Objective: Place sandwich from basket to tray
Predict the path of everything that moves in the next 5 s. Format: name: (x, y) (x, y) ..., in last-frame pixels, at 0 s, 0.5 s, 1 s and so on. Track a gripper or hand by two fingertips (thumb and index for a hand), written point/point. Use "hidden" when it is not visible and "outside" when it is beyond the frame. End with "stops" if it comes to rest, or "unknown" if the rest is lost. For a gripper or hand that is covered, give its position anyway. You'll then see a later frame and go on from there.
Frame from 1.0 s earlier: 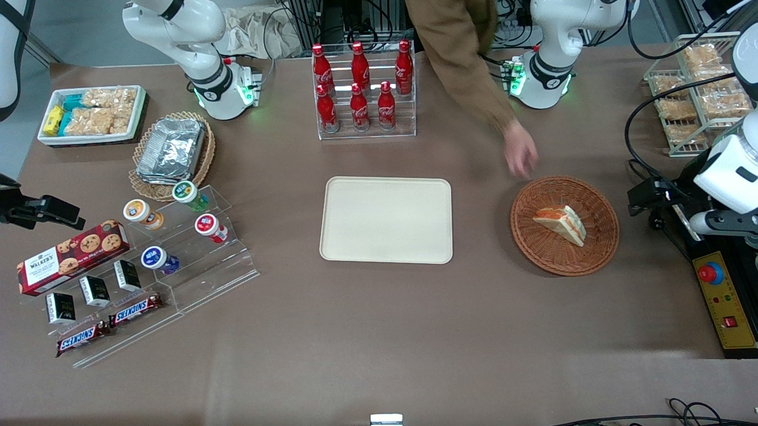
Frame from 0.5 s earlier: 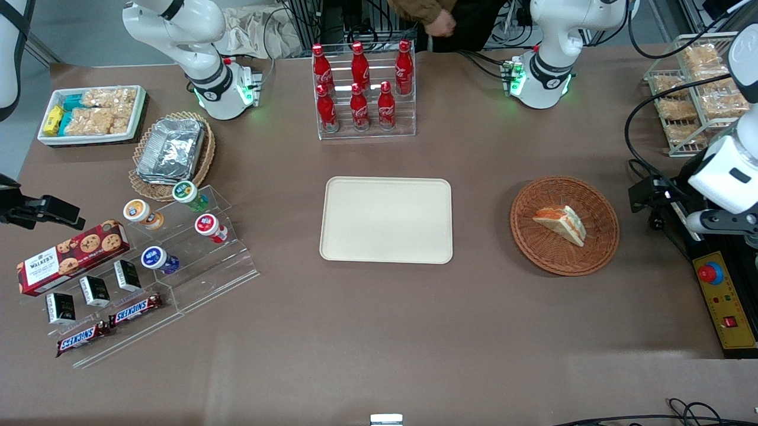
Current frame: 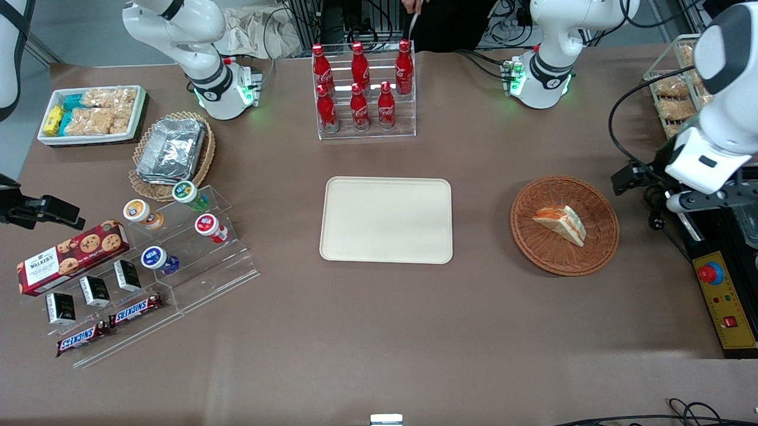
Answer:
wrapped triangular sandwich: (561, 224) (561, 224) (561, 224) (567, 223) (580, 221) (592, 218) (590, 206) (506, 212) hidden (431, 235) (433, 235)
right gripper: (670, 208)/(715, 208) (629, 218)/(660, 212) (587, 227)/(605, 217) (571, 231)/(582, 218) (584, 228)/(596, 215) (595, 224)/(608, 212) (587, 212)/(606, 209) (497, 219)/(516, 218) (441, 234)/(460, 234) (423, 239)/(441, 239) (421, 240)/(444, 240)
human hand: (418, 12)/(411, 13) (385, 15)/(379, 18) (352, 17)/(346, 22) (346, 17)/(340, 23) (371, 14)/(364, 20) (394, 12)/(386, 18) (387, 24)/(383, 32) (321, 13)/(316, 19) (337, 26)/(333, 33) (367, 28)/(363, 36) (432, 14)/(427, 19)

